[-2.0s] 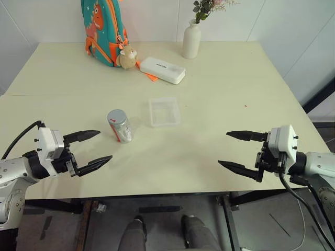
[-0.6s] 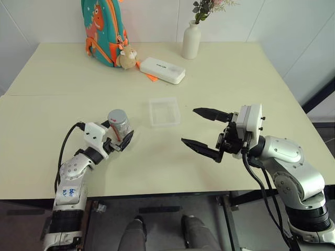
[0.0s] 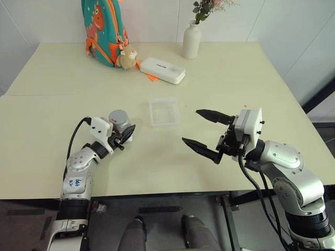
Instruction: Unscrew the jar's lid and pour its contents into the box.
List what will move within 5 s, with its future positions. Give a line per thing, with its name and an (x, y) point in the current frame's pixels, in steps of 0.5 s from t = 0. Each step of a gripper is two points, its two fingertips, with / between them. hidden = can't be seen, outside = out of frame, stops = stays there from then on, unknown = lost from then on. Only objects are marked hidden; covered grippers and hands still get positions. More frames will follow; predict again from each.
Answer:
silver jar: (122, 128) (129, 131) (140, 130) (152, 129) (156, 132) (162, 134) (156, 123) (153, 118) (154, 120) (154, 121) (154, 123)
gray lid with red mark: (118, 118) (125, 117) (137, 116) (150, 114) (155, 117) (164, 118) (156, 106) (152, 100) (152, 102) (153, 104) (152, 105)
left gripper: (119, 115)/(136, 124) (133, 120)/(145, 133) (144, 120)/(155, 134) (156, 120)/(165, 134) (162, 121)/(172, 136) (169, 124)/(176, 142) (166, 114)/(170, 132) (162, 109)/(167, 126) (163, 110)/(169, 126) stops
right gripper: (196, 111)/(182, 138) (174, 94)/(159, 122) (162, 98)/(149, 121) (150, 101)/(138, 121) (148, 106)/(138, 123) (151, 108)/(151, 130) (153, 97)/(153, 126) (153, 89)/(149, 120) (155, 87)/(151, 117) (157, 84)/(152, 114) (162, 81)/(157, 109)

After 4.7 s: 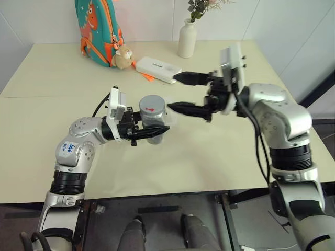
right gripper: (173, 76)/(167, 105) (155, 83)/(150, 111) (146, 85)/(139, 111) (157, 81)/(151, 107) (165, 81)/(161, 107) (144, 86)/(140, 113) (141, 86)/(133, 113) (179, 84)/(175, 108) (157, 86)/(152, 112) (137, 86)/(130, 113) (142, 85)/(136, 111)

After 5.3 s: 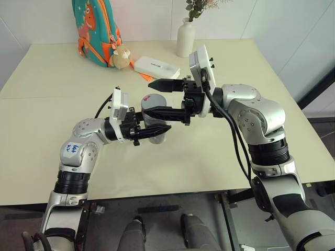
silver jar: (155, 122) (155, 122) (155, 122) (155, 122) (150, 123) (140, 111) (134, 98) (136, 84) (137, 70) (147, 64) (149, 69)
gray lid with red mark: (154, 104) (154, 105) (154, 105) (153, 105) (179, 85) (205, 113) (216, 128) (217, 127) (218, 127) (219, 127) hidden
left gripper: (163, 112)/(172, 127) (163, 112)/(172, 127) (163, 112)/(172, 128) (163, 112)/(171, 128) (158, 113)/(166, 129) (145, 102)/(156, 115) (138, 90)/(150, 101) (135, 80)/(148, 81) (133, 69)/(146, 61) (146, 63)/(159, 56) (150, 66)/(163, 67)
right gripper: (148, 85)/(143, 111) (152, 90)/(148, 115) (144, 89)/(141, 115) (143, 93)/(140, 111) (172, 73)/(166, 87) (205, 97)/(193, 108) (224, 106)/(206, 116) (212, 104)/(196, 117) (200, 102)/(185, 118) (196, 100)/(181, 117) (198, 99)/(182, 114)

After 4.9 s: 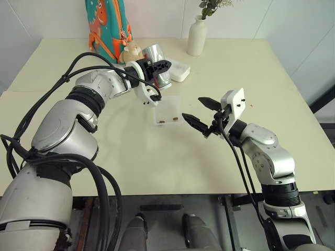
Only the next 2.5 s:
silver jar: (157, 66) (117, 81) (88, 98) (81, 108) (80, 109) (83, 109)
left gripper: (160, 64)/(172, 64) (113, 77)/(129, 78) (80, 92)/(99, 94) (75, 104)/(95, 106) (77, 118)/(98, 124) (88, 118)/(106, 136)
right gripper: (198, 98)/(182, 113) (199, 100)/(184, 116) (198, 102)/(184, 121) (199, 104)/(184, 123) (204, 106)/(190, 124) (212, 106)/(200, 127)

